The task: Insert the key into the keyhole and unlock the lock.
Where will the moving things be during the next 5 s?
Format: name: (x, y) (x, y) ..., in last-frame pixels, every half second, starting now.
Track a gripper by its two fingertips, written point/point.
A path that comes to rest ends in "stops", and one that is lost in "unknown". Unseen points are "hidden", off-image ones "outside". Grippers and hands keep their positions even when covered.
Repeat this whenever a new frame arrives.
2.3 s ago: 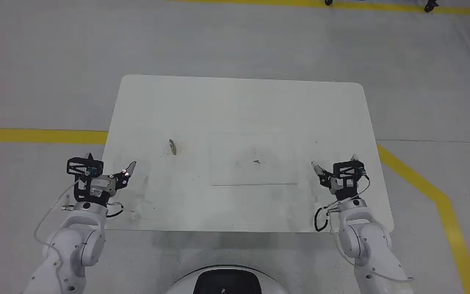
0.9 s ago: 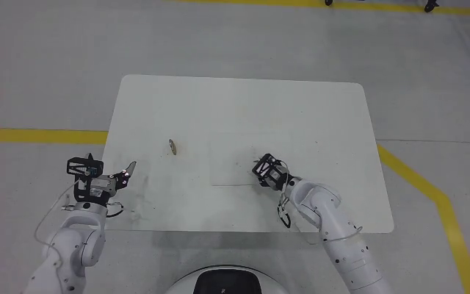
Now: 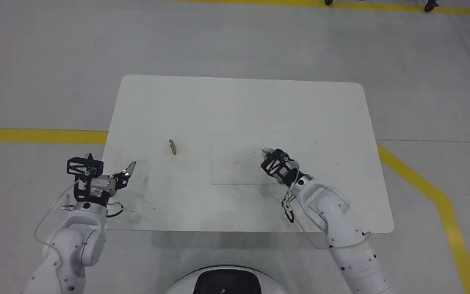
small silver key: (264, 153) (269, 154) (275, 157) (260, 156) (249, 156) (244, 161) (239, 164) (239, 165) (238, 165) (238, 165) (228, 174)
robot's left gripper: (87, 155)/(137, 163) (87, 155)/(137, 163) (86, 155)/(137, 163) (132, 149)/(176, 164) (136, 149)/(179, 165) (202, 180)/(210, 199) (223, 171)/(232, 183) (232, 167)/(239, 173) (237, 169)/(242, 172) (238, 171)/(239, 171) (235, 174)/(235, 174)
robot's right gripper: (263, 151)/(264, 151) (271, 153)/(271, 153) (280, 154)/(280, 153) (254, 154)/(254, 154) (253, 151)/(253, 151) (248, 160)/(248, 160) (243, 160)/(243, 159) stops

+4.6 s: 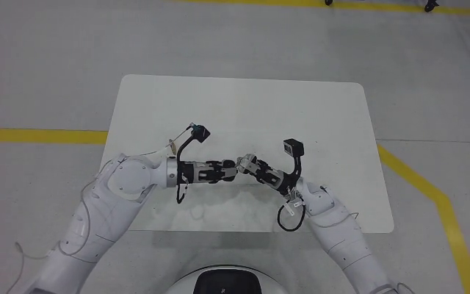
small silver key: (238, 165) (224, 177) (221, 192) (223, 196) (225, 199) (229, 195) (245, 172) (261, 149) (267, 140) stops
robot's left gripper: (238, 171)/(238, 171) (228, 176)/(228, 176) (215, 203)/(215, 203) (220, 204)/(220, 204) (221, 207)/(221, 207) (220, 205)/(220, 206) (214, 199)/(221, 206) (177, 172)/(200, 187) (138, 161)/(179, 159) (149, 149)/(182, 144) (160, 143)/(177, 140)
robot's right gripper: (241, 161)/(241, 161) (246, 162)/(245, 161) (237, 186)/(233, 178) (229, 198)/(225, 191) (226, 199)/(226, 197) (226, 200)/(226, 199) (227, 196)/(227, 196) (270, 143)/(270, 143) stops

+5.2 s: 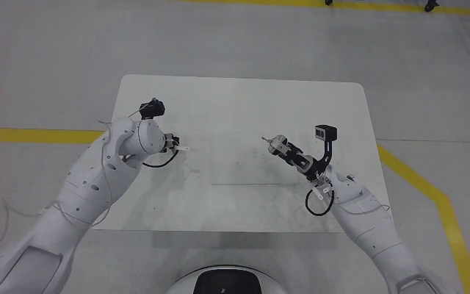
small silver key: (267, 140) (267, 140) (267, 140) (264, 142) (261, 145) (239, 154) (225, 152) (224, 141) (231, 130) (250, 114) (241, 115)
brass padlock: (173, 147) (176, 150) (186, 157) (199, 145) (213, 128) (217, 127) (224, 128) (226, 128) (226, 128) (227, 130) (236, 144)
robot's left gripper: (165, 143)/(179, 142) (179, 143)/(180, 143) (190, 155)/(190, 155) (199, 153)/(200, 153) (212, 122)/(212, 121) (211, 124)/(211, 124) (223, 125)/(223, 124) (224, 128)/(224, 127) (226, 132)/(226, 132) (224, 132)/(224, 132) (234, 147)/(234, 147)
robot's right gripper: (272, 141)/(271, 141) (272, 141)/(271, 141) (272, 141)/(271, 141) (272, 141)/(271, 141) (263, 147)/(263, 147) (248, 155)/(248, 154) (229, 153)/(229, 153) (227, 140)/(227, 140) (234, 129)/(234, 129) (258, 114)/(258, 114) (245, 117)/(244, 117)

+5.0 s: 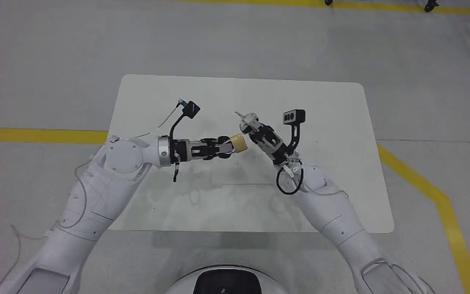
small silver key: (241, 115) (231, 132) (246, 126) (244, 129) (242, 133) (239, 141) stops
brass padlock: (236, 144) (230, 153) (216, 138) (218, 137) (221, 134) (225, 129) stops
robot's left gripper: (234, 147)/(234, 147) (233, 146)/(233, 146) (220, 131)/(220, 131) (219, 130)/(219, 130) (223, 125)/(223, 125) (227, 124)/(227, 124) (228, 126)/(228, 125) (228, 126)/(228, 125) (228, 126)/(228, 126) (228, 127)/(228, 127) (226, 123)/(226, 123)
robot's right gripper: (245, 117)/(244, 117) (235, 132)/(235, 133) (250, 127)/(250, 127) (250, 133)/(249, 133) (247, 134)/(247, 134) (243, 142)/(243, 142) (244, 141)/(244, 141) (243, 140)/(243, 140) (243, 139)/(243, 139) (240, 140)/(240, 140) (246, 139)/(245, 139)

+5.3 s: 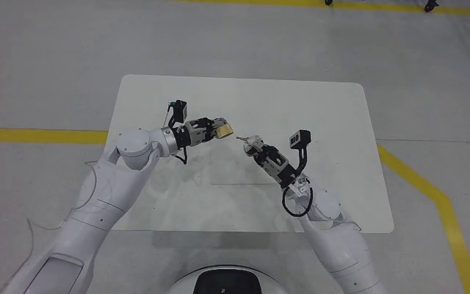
small silver key: (243, 139) (267, 122) (260, 125) (261, 122) (261, 122) (261, 122) (261, 123) (259, 123) stops
brass padlock: (223, 129) (234, 113) (245, 108) (250, 111) (250, 111) (251, 111) (252, 112) (253, 113) (255, 116) (252, 116) (250, 116)
robot's left gripper: (226, 123)/(226, 123) (235, 107)/(235, 107) (246, 101)/(246, 101) (250, 104)/(250, 104) (251, 105)/(251, 105) (251, 103)/(251, 103) (252, 105)/(253, 105) (252, 106)/(252, 106) stops
robot's right gripper: (248, 138)/(248, 138) (274, 124)/(274, 124) (267, 127)/(267, 127) (268, 124)/(268, 124) (269, 123)/(269, 123) (267, 124)/(267, 124) (266, 124)/(266, 124) (264, 125)/(264, 125) stops

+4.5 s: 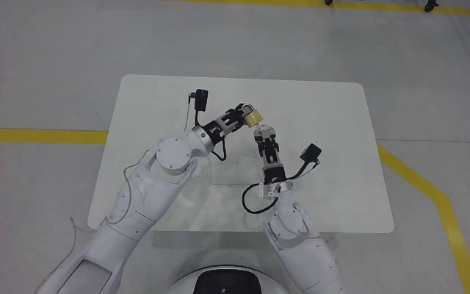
small silver key: (258, 124) (256, 124) (253, 122) (250, 130) (250, 133) (250, 134) (249, 135) (248, 135) (248, 136) stops
brass padlock: (252, 116) (250, 116) (246, 114) (242, 122) (242, 125) (243, 126) (243, 126) stops
robot's left gripper: (252, 108)/(252, 107) (252, 109)/(252, 108) (244, 107)/(244, 106) (245, 116)/(245, 116) stops
robot's right gripper: (264, 124)/(264, 126) (262, 126)/(262, 126) (269, 121)/(268, 130) (273, 127)/(254, 147) (254, 134)/(246, 146) (254, 133)/(249, 142) (252, 134)/(251, 136) (248, 136)/(247, 136) (251, 134)/(250, 135) (248, 139)/(248, 139) (251, 135)/(248, 139)

